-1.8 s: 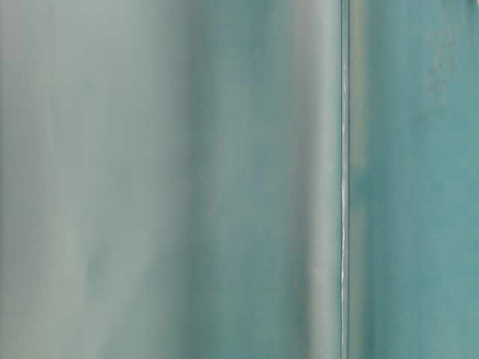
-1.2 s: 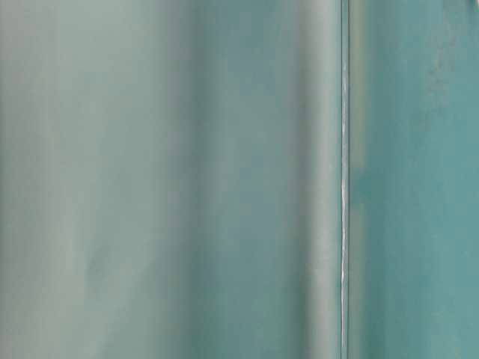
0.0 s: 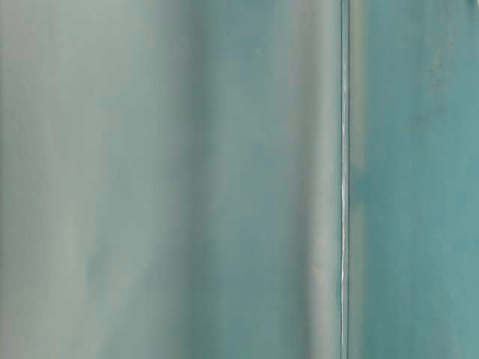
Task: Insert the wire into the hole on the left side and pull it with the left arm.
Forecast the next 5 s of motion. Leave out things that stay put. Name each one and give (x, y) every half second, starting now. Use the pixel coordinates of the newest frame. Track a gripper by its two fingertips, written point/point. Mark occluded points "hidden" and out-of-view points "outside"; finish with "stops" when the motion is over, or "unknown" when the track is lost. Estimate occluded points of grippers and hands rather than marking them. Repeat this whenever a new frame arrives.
white wire: hidden hidden hidden hidden hidden hidden hidden hidden (378, 95) (353, 83) (386, 97)
right gripper: outside (380, 29)/(400, 12) (402, 40)/(424, 24) (438, 47)/(463, 31) (458, 56)/(477, 42) (467, 56)/(478, 41) (474, 53)/(478, 45) (451, 54)/(453, 51) (369, 53)/(376, 49) (347, 39)/(354, 36) (382, 47)/(389, 44)

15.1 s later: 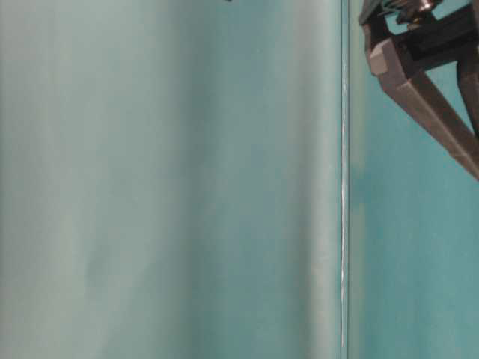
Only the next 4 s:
right gripper: (478, 186)/(478, 195) (478, 186)/(478, 195) (478, 185)/(478, 194) (478, 190)/(478, 199) (436, 181)/(478, 190) (405, 168)/(460, 173) (401, 164)/(456, 169) stops

